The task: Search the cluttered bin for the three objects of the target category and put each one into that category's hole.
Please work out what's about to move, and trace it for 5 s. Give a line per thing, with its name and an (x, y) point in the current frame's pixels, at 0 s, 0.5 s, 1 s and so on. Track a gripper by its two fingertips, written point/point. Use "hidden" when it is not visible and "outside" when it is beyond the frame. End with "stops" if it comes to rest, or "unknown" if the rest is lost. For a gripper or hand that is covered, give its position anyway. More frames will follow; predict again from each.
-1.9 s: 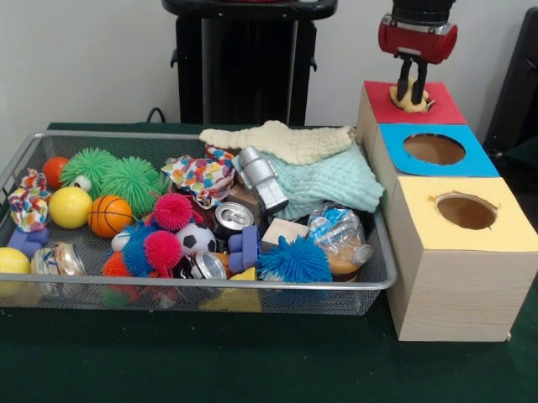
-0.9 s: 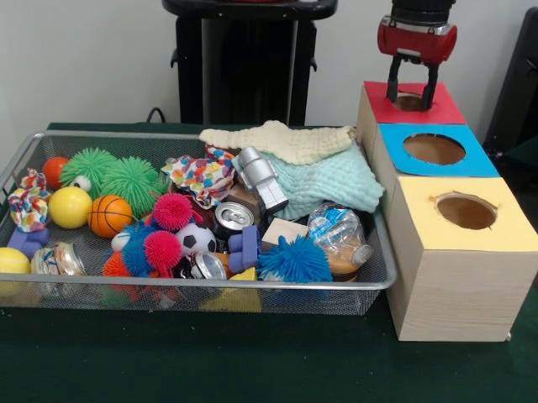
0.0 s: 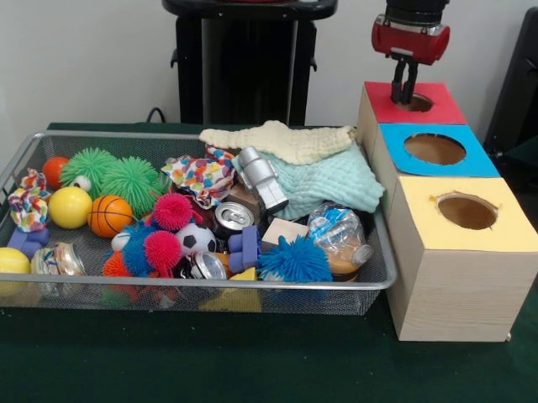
mint green cloth: (319, 181) (319, 181) (319, 181) (319, 181) (319, 181) (319, 181) (319, 181) (319, 181) (322, 184) (323, 192) (321, 207)
gripper: (396, 100)/(396, 100) (388, 80)/(388, 80) (376, 74)/(376, 74) (356, 90)/(332, 82) (334, 96)/(311, 87) (321, 109)/(298, 99) (320, 125)/(296, 116) (317, 153)/(293, 143) (321, 177)/(297, 167) (319, 200)/(295, 190) (306, 221)/(281, 210)

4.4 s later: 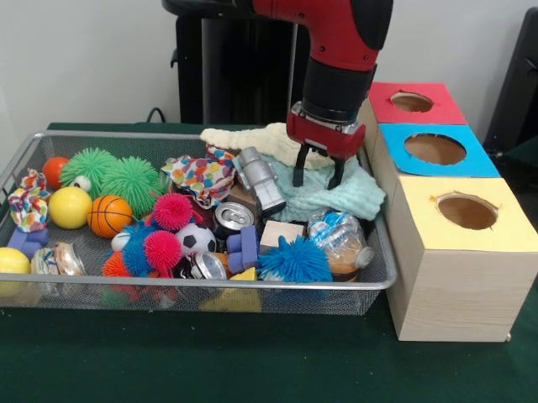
mint green cloth: (324, 189) (322, 206) (318, 211) (307, 219) (277, 224) (227, 223) (185, 215) (166, 207) (150, 194) (144, 190) (148, 195)
cream cloth: (284, 144) (286, 149) (287, 149) (288, 150) (290, 158) (280, 167) (262, 175) (256, 177) stops
small soccer ball: (195, 243) (193, 243) (189, 243) (179, 242) (142, 232) (97, 220) (69, 220) (71, 227) (74, 228) stops
crushed black can: (233, 222) (230, 222) (225, 222) (213, 220) (184, 218) (149, 214) (112, 203) (97, 193) (79, 186) (71, 186) (74, 186)
crushed black can: (200, 269) (200, 269) (197, 267) (186, 265) (152, 260) (138, 250) (138, 244) (151, 246) stops
blue spiky toy with eyes: (294, 265) (294, 265) (293, 266) (285, 267) (257, 270) (227, 272) (218, 272) (224, 272) stops
silver toy robot: (261, 181) (258, 184) (258, 187) (251, 191) (221, 193) (178, 187) (160, 182) (164, 176) (164, 172) stops
large polka-dot wrapper: (199, 179) (200, 178) (201, 178) (198, 175) (183, 170) (168, 164) hidden (170, 152) stops
gripper: (324, 190)/(299, 180) (309, 218)/(284, 207) (302, 229)/(277, 217) (295, 239)/(269, 226) (262, 244)/(237, 231) (203, 236)/(177, 224) (151, 220)/(126, 210) (130, 204)/(104, 194) (95, 165)/(70, 155) (91, 134)/(65, 124) (109, 114)/(83, 104)

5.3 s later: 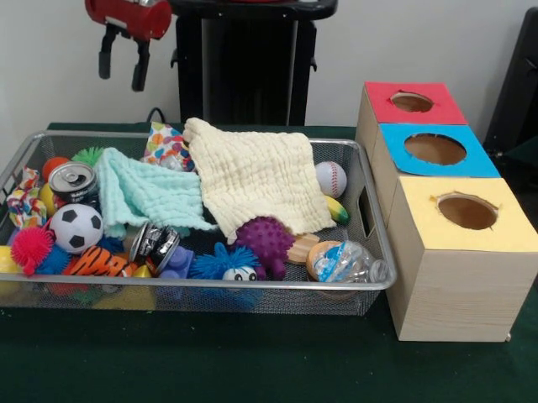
gripper: (132, 82)/(107, 72) (159, 66)/(134, 57) (222, 83)/(195, 75) (259, 103)/(231, 96) (265, 130)/(238, 124) (242, 139)/(218, 132) (231, 146)/(207, 138) (225, 153)/(201, 146) (209, 154)/(209, 154) (210, 150)/(210, 150) (202, 128)/(202, 128)

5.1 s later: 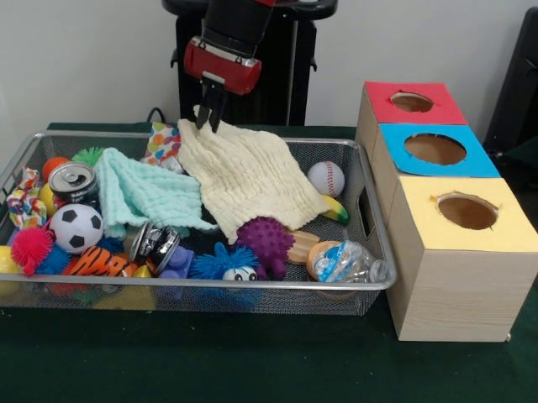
cream cloth: (247, 173) (241, 166) (234, 155) (228, 131) (238, 94) (264, 76) (292, 67) (298, 72) (296, 84) (298, 91) (303, 92)
gripper: (202, 128)/(202, 128) (199, 111)/(199, 111) (200, 92)/(200, 92) (211, 55)/(211, 55) (233, 7)/(233, 7) outside outside outside outside (301, 8)/(301, 8) (306, 6)/(306, 6)

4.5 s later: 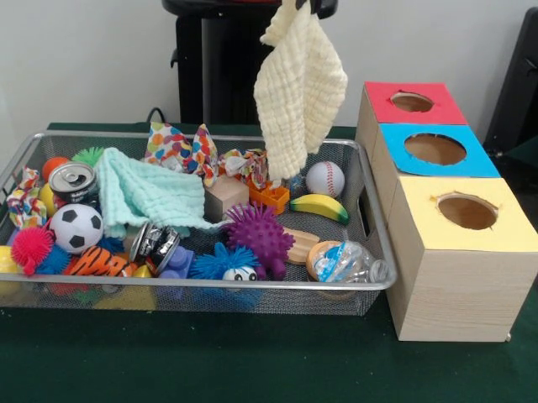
cream cloth: (298, 91) (303, 92) (305, 98) (311, 115) (325, 136) (327, 166) (311, 204) (304, 220) stops
gripper: (301, 8)/(301, 8) (306, 6)/(306, 6) (308, 7)/(308, 7) (312, 26)/(312, 26) (331, 49)/(331, 49) (345, 73)/(324, 68) (351, 82)/(318, 74) (350, 86)/(316, 78) (320, 115)/(287, 107) (312, 133)/(282, 125) (320, 142)/(291, 135)

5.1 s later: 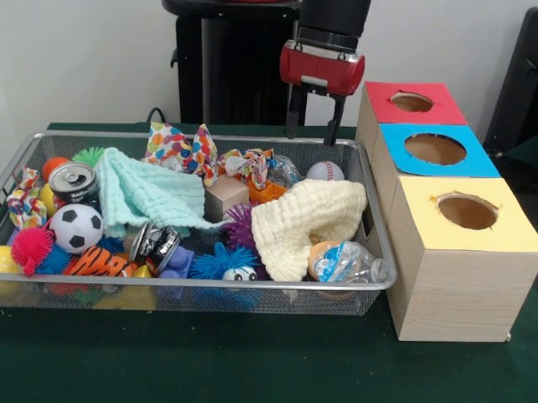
small crumpled colorful wrapper: (246, 165) (246, 165) (244, 167) (240, 169) (229, 170) (223, 168) (226, 167) (238, 165) (254, 166) stops
gripper: (318, 142)/(290, 135) (304, 142)/(277, 135) (284, 159)/(258, 152) (271, 169)/(246, 162) (250, 168)/(230, 162) (231, 162)/(231, 162) (236, 160)/(236, 160) (256, 152)/(256, 152) (295, 151)/(295, 151) (318, 152)/(318, 152) (304, 154)/(304, 154)

